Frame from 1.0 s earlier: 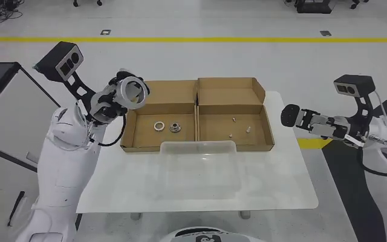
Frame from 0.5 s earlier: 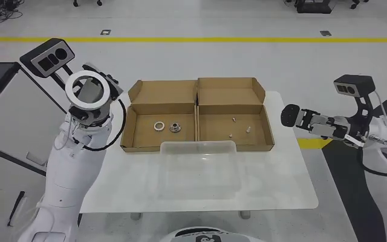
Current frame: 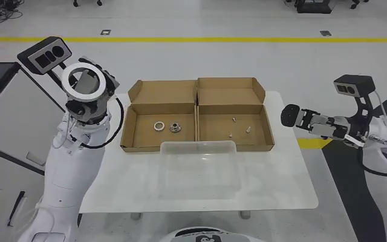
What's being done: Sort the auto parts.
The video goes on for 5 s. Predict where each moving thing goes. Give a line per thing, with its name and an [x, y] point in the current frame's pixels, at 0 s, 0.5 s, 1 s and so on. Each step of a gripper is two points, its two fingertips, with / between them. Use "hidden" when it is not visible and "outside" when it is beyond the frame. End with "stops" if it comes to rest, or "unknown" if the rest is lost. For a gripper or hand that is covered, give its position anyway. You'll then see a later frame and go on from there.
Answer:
white ring: [83, 82] [126, 63] [140, 60] [151, 80] [150, 96] [149, 111] [148, 123] [146, 127] [146, 129] stops
robot's left gripper: [98, 69]/[96, 70] [129, 59]/[129, 59] [144, 51]/[144, 52] [150, 76]/[150, 76] [154, 96]/[155, 96] [150, 110]/[151, 111] [147, 120]/[147, 121] [146, 124]/[146, 124] [146, 126]/[146, 127] [141, 117]/[149, 133] [141, 96]/[153, 120]

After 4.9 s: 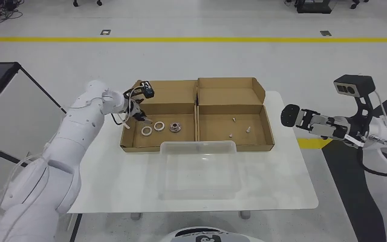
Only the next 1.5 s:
robot's left gripper: [138, 101]/[151, 124] [149, 89]/[160, 120] [142, 98]/[151, 143] [142, 100]/[149, 148]

